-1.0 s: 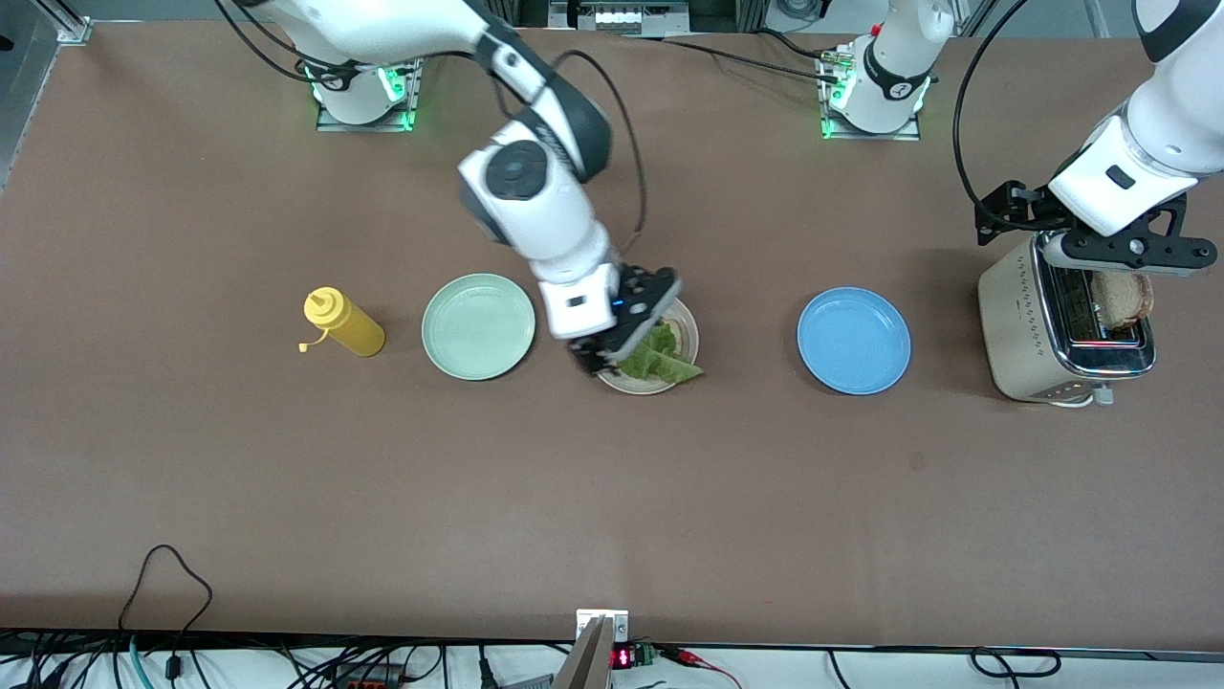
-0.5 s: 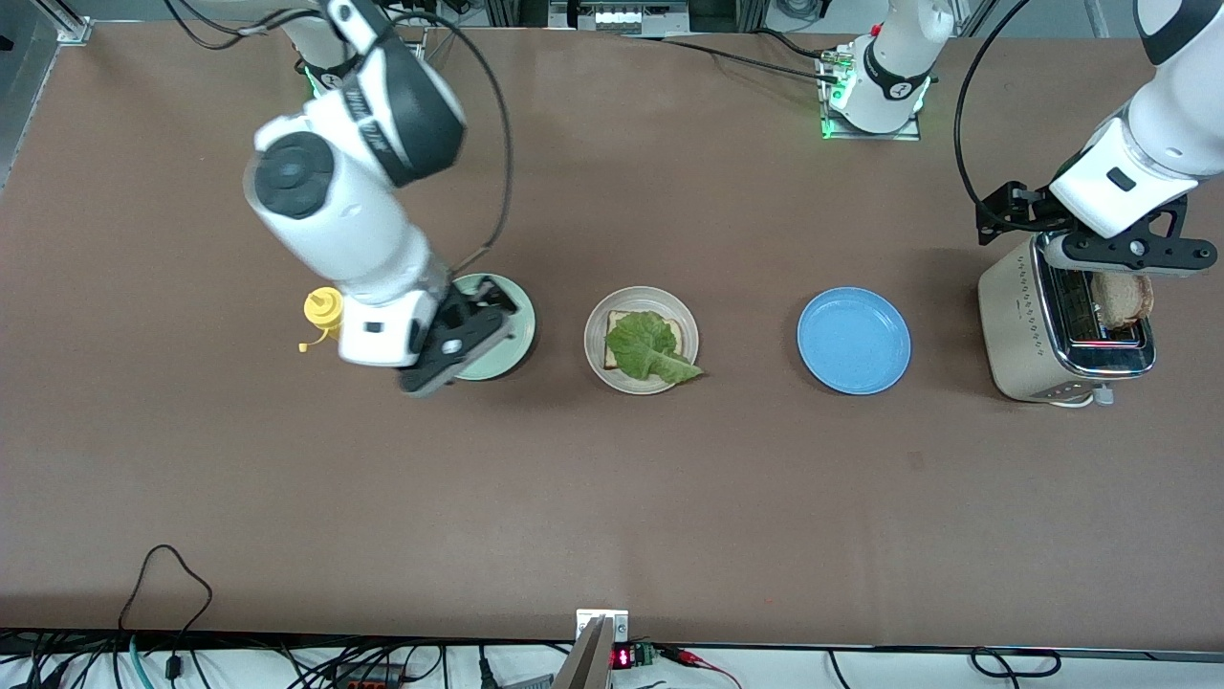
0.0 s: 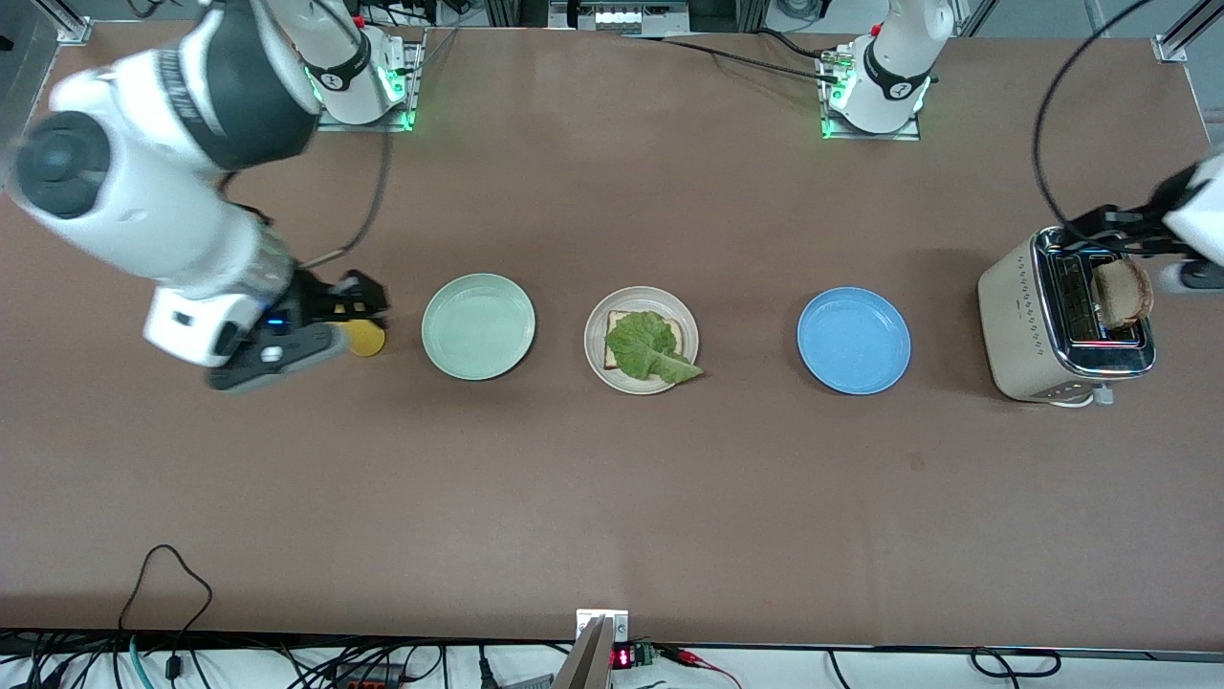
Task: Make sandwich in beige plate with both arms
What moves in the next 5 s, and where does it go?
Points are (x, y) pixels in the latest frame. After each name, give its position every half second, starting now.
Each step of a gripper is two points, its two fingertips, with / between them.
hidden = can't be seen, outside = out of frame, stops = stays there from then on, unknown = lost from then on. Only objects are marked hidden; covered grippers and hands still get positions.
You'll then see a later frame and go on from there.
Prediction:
toasted bread slice: (1117, 299) (1117, 299) (1117, 299) (1117, 299) (1117, 297) (1117, 294) (1133, 275) (1095, 241) (879, 264) (788, 285) (719, 305)
robot's left gripper: (1064, 252)/(1139, 251) (1134, 265)/(1203, 264) (1145, 277)/(1206, 287) (1113, 287)/(1168, 297) (1119, 285)/(1142, 289) (1127, 281)/(1133, 282) (1166, 255)/(1171, 256) (1127, 220)/(1133, 221) (908, 246)/(913, 247) (753, 310)/(756, 310) (676, 324)/(679, 325)
robot's right gripper: (309, 351)/(377, 325) (208, 299)/(282, 291) (125, 245)/(199, 250) (119, 229)/(193, 238) (123, 228)/(199, 234) (117, 228)/(194, 233) (118, 238)/(195, 242) stops

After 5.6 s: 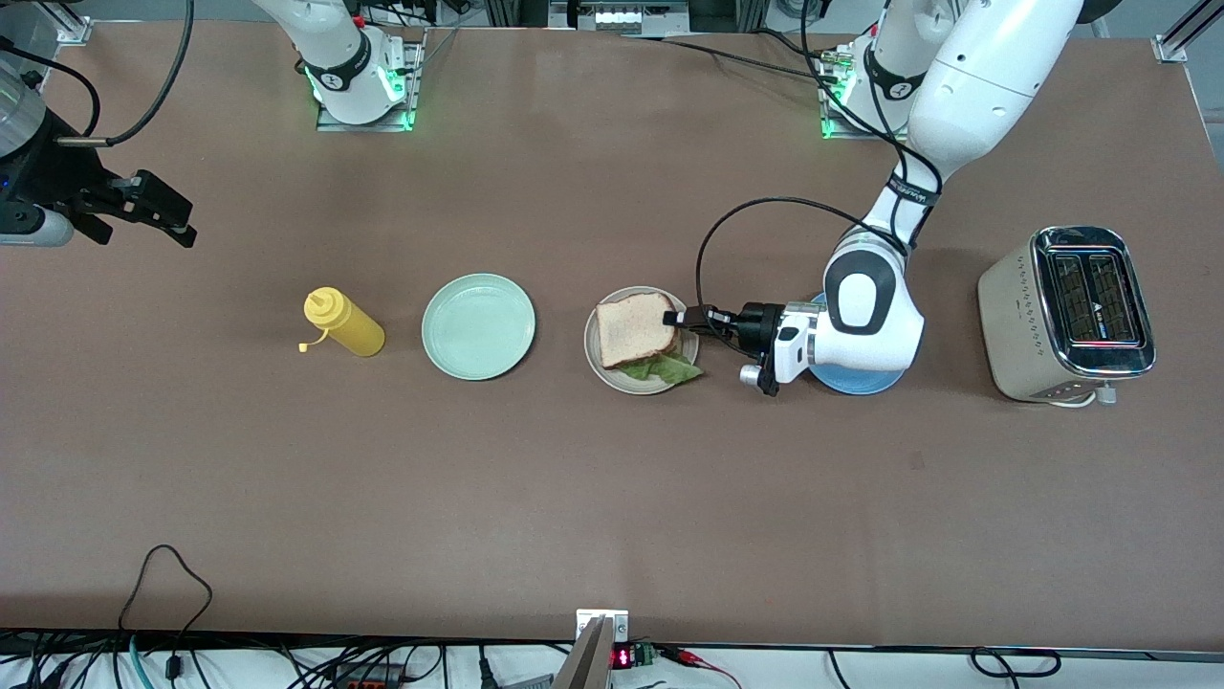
robot's left gripper: (665, 319)/(666, 320) (666, 323)/(668, 324) (671, 326)/(673, 328) (678, 326)/(690, 338) (716, 320)/(740, 340) (776, 309)/(817, 331) (863, 297)/(923, 311) (951, 263)/(1027, 272) (1012, 261)/(1092, 266) (1006, 224)/(1087, 233) (1019, 218)/(1100, 226)

